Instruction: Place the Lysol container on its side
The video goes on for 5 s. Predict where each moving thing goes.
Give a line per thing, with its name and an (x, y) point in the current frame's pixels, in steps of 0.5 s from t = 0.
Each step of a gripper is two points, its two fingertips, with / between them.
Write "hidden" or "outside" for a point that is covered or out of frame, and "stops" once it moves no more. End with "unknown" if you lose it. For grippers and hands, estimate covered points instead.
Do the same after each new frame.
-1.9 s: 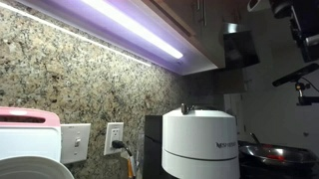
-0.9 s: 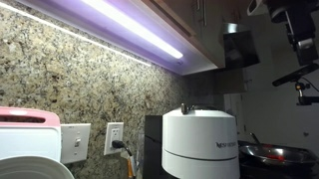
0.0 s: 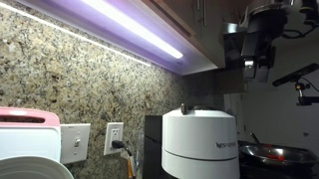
gripper: (262, 83)/(250, 79) (244, 92)/(224, 90) (240, 95)/(219, 95) (238, 99)/(216, 99) (236, 100)/(215, 100) (231, 114)/(211, 118) (220, 121)/(199, 124) (209, 130)/(188, 132) (200, 122)/(179, 122) (199, 124)/(177, 122) (201, 130)/(179, 128)

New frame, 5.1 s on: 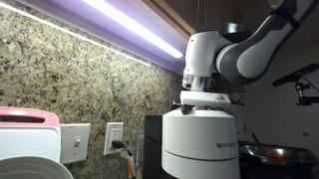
gripper: (200, 132)/(177, 130) (200, 132)/(177, 130) (201, 131)/(178, 130) (202, 132)/(180, 130) (196, 137)/(175, 134) (191, 135)/(170, 132) (184, 136)/(164, 132) (183, 143)/(163, 139) (181, 139)/(160, 135) (178, 132)/(158, 129) (179, 130)/(159, 127)

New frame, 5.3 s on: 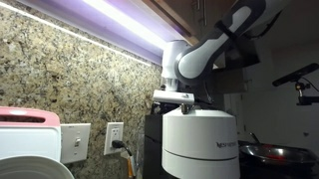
gripper: (178, 130)/(158, 127) (181, 134)/(160, 133) (182, 137)/(161, 137) (180, 137)/(162, 137) (174, 136)/(164, 136) (173, 137)/(164, 137) (168, 137)/(167, 137) (169, 138)/(168, 138) (178, 135)/(177, 135) (185, 134)/(185, 134) (186, 134)/(185, 134)

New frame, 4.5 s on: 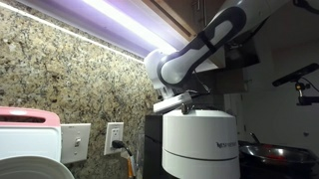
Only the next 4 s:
gripper: (185, 134)/(184, 134) (186, 134)/(185, 134) (186, 134)/(185, 134) (185, 134)/(184, 134) (187, 132)/(181, 135) (192, 129)/(175, 135) (192, 129)/(173, 134) (198, 126)/(179, 126) (216, 130)/(196, 127)

